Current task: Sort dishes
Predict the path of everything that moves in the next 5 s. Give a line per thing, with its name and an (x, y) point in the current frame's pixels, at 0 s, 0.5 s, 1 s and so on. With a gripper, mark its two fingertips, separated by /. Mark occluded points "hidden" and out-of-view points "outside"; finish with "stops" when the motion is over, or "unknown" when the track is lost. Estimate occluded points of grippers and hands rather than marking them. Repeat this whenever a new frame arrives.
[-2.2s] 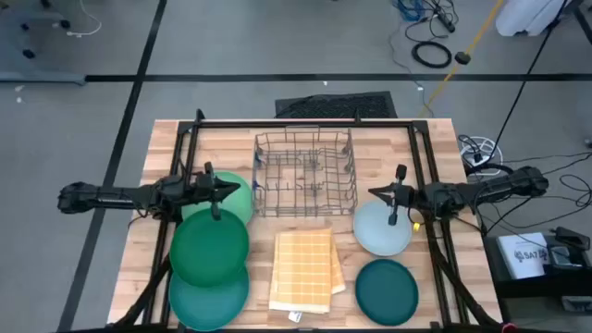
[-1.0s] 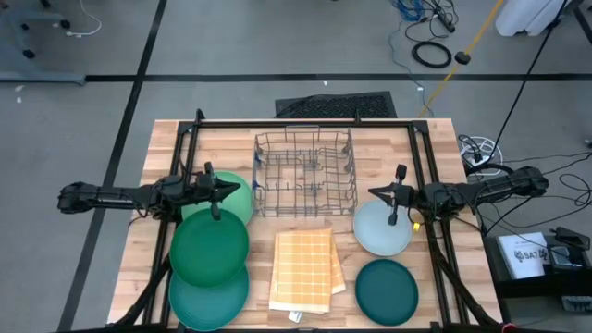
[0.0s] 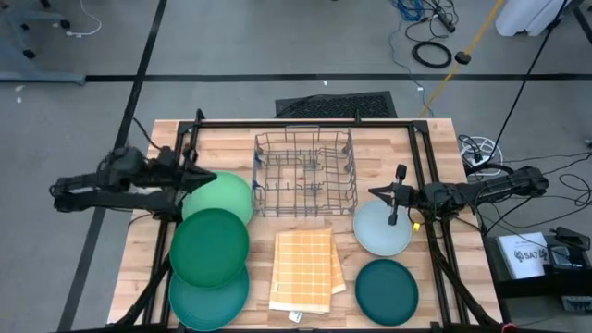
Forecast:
dark green plate: (209, 247) (209, 247) (209, 247) (209, 247) (209, 247) (209, 247) (219, 248) (231, 250) (234, 231) (236, 213) (272, 185)
robot's left gripper: (220, 175)/(220, 177) (216, 183)/(218, 196) (214, 194)/(217, 210) (215, 199)/(219, 215) (216, 198)/(220, 214) (221, 204)/(224, 220) (224, 210)/(226, 221) (226, 214)/(226, 215) (226, 199)/(226, 200) (223, 180)/(223, 181) (260, 130)/(260, 131)
robot's right gripper: (368, 191)/(368, 191) (368, 191)/(368, 191) (368, 192)/(368, 192) (405, 163)/(405, 163) (383, 162)/(383, 162) (357, 171)/(357, 171) stops

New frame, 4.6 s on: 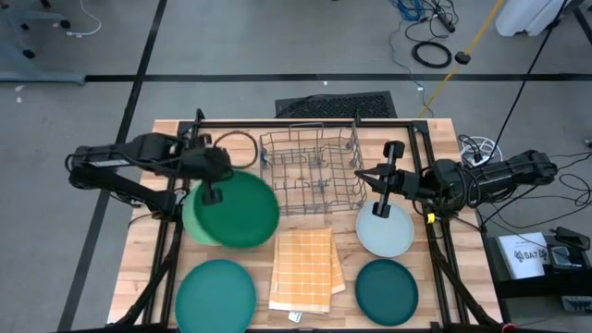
dark green plate: (237, 209) (281, 179) (294, 159) (285, 150) (281, 146) (280, 145) (281, 146) (280, 150) (278, 154) stops
robot's left gripper: (227, 168)/(228, 169) (271, 126)/(271, 127) (291, 123)/(291, 123) (281, 111)/(281, 112) (278, 104)/(278, 104) (281, 109)/(280, 110) (282, 110)/(281, 110) (281, 112)/(280, 113) (280, 119)/(279, 121) (279, 115)/(276, 124) (272, 107)/(270, 122)
robot's right gripper: (355, 172)/(355, 172) (356, 171)/(356, 171) (353, 175)/(353, 175) (351, 166)/(351, 166) (353, 163)/(353, 163) (351, 164)/(351, 164) (322, 153)/(322, 153) (297, 143)/(297, 143) (287, 147)/(287, 147) stops

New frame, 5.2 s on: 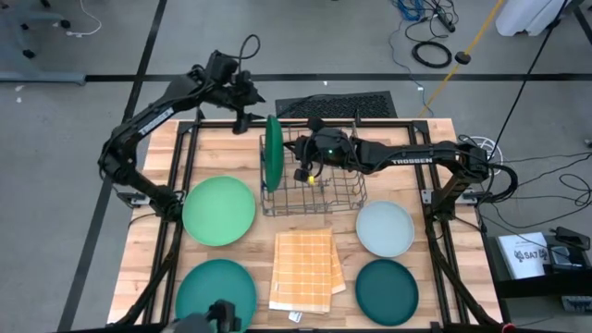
dark green plate: (274, 154) (272, 154) (257, 157) stops
robot's left gripper: (264, 103)/(263, 119) (257, 90)/(259, 109) (268, 107)/(268, 126) (267, 104)/(269, 123) (247, 109)/(250, 128) (236, 122)/(237, 140) (246, 132)/(246, 137) (254, 132)/(253, 136) (244, 115)/(245, 125) (221, 150)/(222, 164) (217, 189)/(218, 198)
robot's right gripper: (284, 144)/(284, 144) (280, 143)/(280, 143) (274, 152)/(274, 152) (274, 152)/(274, 152) (276, 145)/(276, 145) (279, 144)/(279, 144) (279, 146)/(279, 146) (278, 146)/(278, 146) (278, 146)/(278, 146) (283, 142)/(283, 142) (290, 139)/(290, 139)

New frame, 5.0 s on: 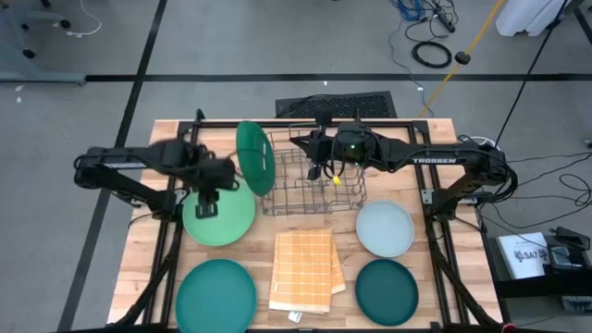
light green plate: (218, 211) (218, 211) (218, 211) (218, 211) (219, 211) (222, 205) (222, 201) (220, 213) (227, 219) (262, 164) (287, 138)
robot's left gripper: (217, 189)/(218, 198) (230, 199)/(230, 204) (223, 227)/(223, 236) (227, 233)/(225, 244) (227, 239)/(226, 250) (227, 235)/(226, 245) (213, 233)/(213, 233) (204, 233)/(204, 234) (195, 250)/(195, 250) (250, 200)/(250, 200) (295, 171)/(295, 171)
robot's right gripper: (290, 139)/(290, 139) (292, 142)/(292, 142) (293, 144)/(293, 144) (293, 144)/(293, 144) (293, 144)/(293, 144) (293, 145)/(293, 145) (293, 145)/(293, 145) (292, 143)/(292, 143) (293, 144)/(293, 144) (319, 118)/(319, 118) (335, 108)/(335, 108)

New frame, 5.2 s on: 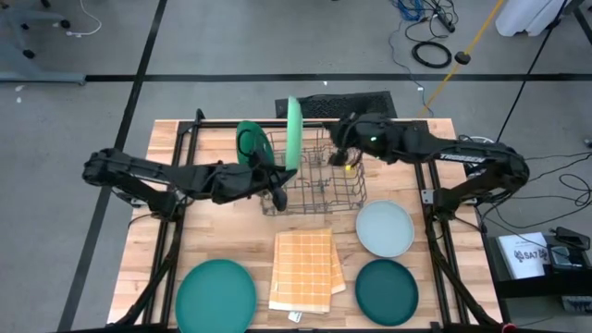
light green plate: (293, 135) (288, 140) (282, 144) (285, 146) (290, 147) (292, 149) (292, 150) (291, 151) (291, 152) (291, 156) (289, 162)
robot's left gripper: (297, 169)/(297, 170) (290, 172)/(291, 172) (290, 173)/(290, 173) (296, 174)/(296, 174) (301, 178)/(302, 179) (301, 178)/(302, 179) (300, 178)/(302, 180) (301, 181)/(305, 185) (298, 176)/(306, 186) (298, 175)/(306, 186) (291, 166)/(299, 178)
robot's right gripper: (322, 125)/(322, 125) (302, 137)/(302, 137) (300, 139)/(300, 139) (301, 138)/(301, 138) (304, 136)/(304, 136) (305, 138)/(305, 138) stops

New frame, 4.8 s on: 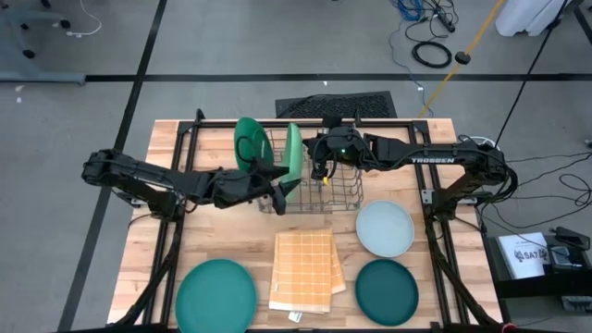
light green plate: (291, 162) (286, 163) (282, 164) (277, 166) (278, 165) (278, 159) (278, 154) (278, 148) (289, 149) stops
robot's left gripper: (294, 169)/(301, 181) (287, 159)/(296, 170) (280, 149)/(290, 160) (284, 153)/(292, 164) (280, 169)/(288, 179) (277, 173)/(286, 183) (283, 176)/(291, 184) (290, 182)/(290, 183) (296, 190)/(296, 191) (290, 188)/(290, 188) (289, 189)/(290, 189)

